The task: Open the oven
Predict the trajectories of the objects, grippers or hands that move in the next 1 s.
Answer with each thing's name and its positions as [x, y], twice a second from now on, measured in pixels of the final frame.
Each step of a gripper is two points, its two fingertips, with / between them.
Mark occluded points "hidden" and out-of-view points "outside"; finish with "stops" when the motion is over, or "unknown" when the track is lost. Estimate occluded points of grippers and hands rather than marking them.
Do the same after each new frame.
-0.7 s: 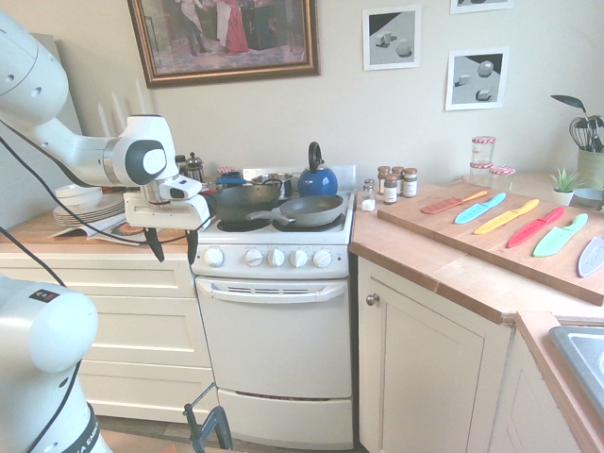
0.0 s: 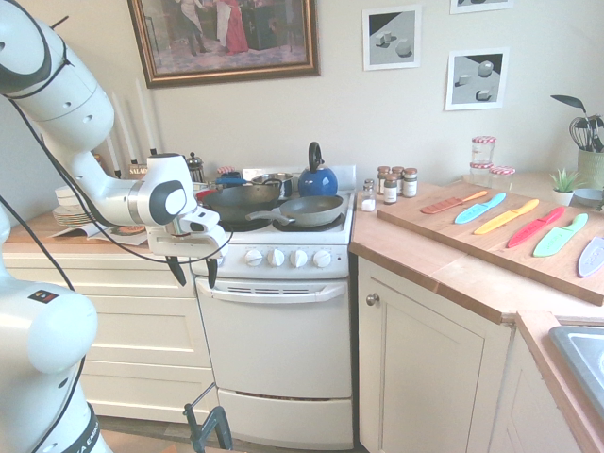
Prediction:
white robot gripper with black fingers: [183, 285]/[211, 287] [211, 284]/[237, 286] [231, 285]/[256, 288]

